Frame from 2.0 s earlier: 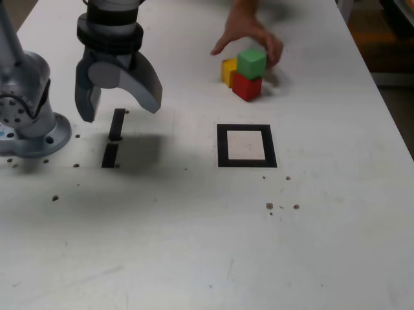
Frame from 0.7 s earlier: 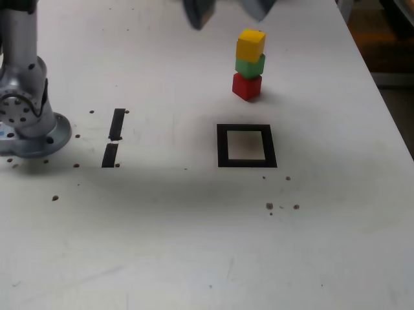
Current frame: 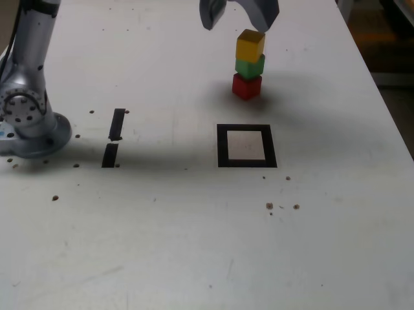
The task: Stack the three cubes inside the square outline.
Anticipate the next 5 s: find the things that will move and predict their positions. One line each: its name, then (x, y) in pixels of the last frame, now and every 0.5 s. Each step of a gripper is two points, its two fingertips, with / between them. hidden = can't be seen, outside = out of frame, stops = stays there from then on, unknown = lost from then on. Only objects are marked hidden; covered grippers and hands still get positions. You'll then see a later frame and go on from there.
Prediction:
yellow cube: (250, 46) (246, 45) (243, 44) (241, 42) (194, 44) (180, 53) (177, 63) (174, 72) stops
green cube: (250, 64) (247, 62) (244, 61) (244, 62) (244, 62) (244, 62) (244, 62) (244, 62) (244, 62) (243, 62) (239, 58)
gripper: (265, 44)/(219, 22) (265, 64)/(229, 46) (253, 62)/(228, 49) (246, 53)/(234, 48) (191, 43)/(179, 38) (179, 76)/(167, 72) (206, 84)/(160, 69) (231, 47)/(178, 38) (261, 45)/(212, 42) (257, 62)/(219, 59) (240, 67)/(226, 66)

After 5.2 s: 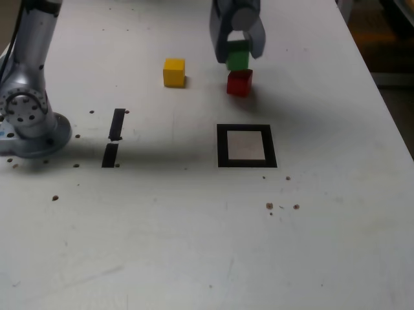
green cube: (237, 56) (253, 34) (286, 70) (296, 101) stops
red cube: (239, 82) (239, 82) (239, 82) (239, 82) (239, 82) (239, 82) (238, 82) (231, 77) (228, 71) (235, 101) (242, 131)
gripper: (240, 59)/(227, 58) (257, 36)/(245, 35) (293, 74)/(280, 71) (322, 110)/(287, 99) (302, 86)/(253, 66) (255, 65)/(211, 48) (251, 86)/(220, 72) (238, 85)/(225, 80) (232, 82)/(217, 77) (241, 127)/(226, 123) (245, 142)/(231, 138)

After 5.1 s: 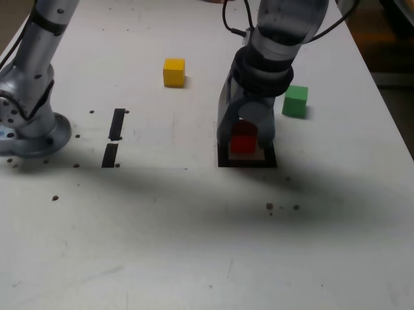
yellow cube: (174, 72) (174, 72) (174, 72) (174, 72) (172, 73) (184, 57) (232, 98) (237, 109) (241, 113) stops
gripper: (245, 140)/(231, 136) (275, 135)/(222, 121) (211, 67)/(159, 53) (192, 74)/(153, 60) (177, 80)/(161, 75) (178, 60)/(172, 59) (230, 102)/(224, 100) (230, 107)/(224, 105) (237, 115)/(230, 113) (280, 127)/(227, 111) (288, 82)/(229, 68)

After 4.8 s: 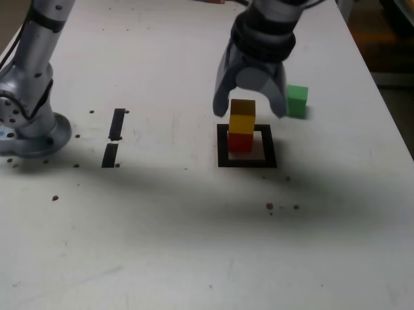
yellow cube: (243, 116) (243, 116) (243, 116) (243, 116) (243, 116) (243, 116) (234, 123) stops
green cube: (295, 101) (295, 101) (295, 101) (295, 101) (296, 98) (270, 84) (239, 68) (235, 88) (235, 97) (235, 103) (235, 103)
gripper: (279, 122)/(224, 105) (331, 52)/(270, 42) (316, 101)/(269, 81) (304, 110)/(275, 98) (294, 100)/(287, 97) (262, 84)/(259, 83) (231, 73)/(228, 72) (226, 90)/(223, 89) (246, 105)/(222, 98) (278, 113)/(219, 94) (206, 69)/(145, 52)

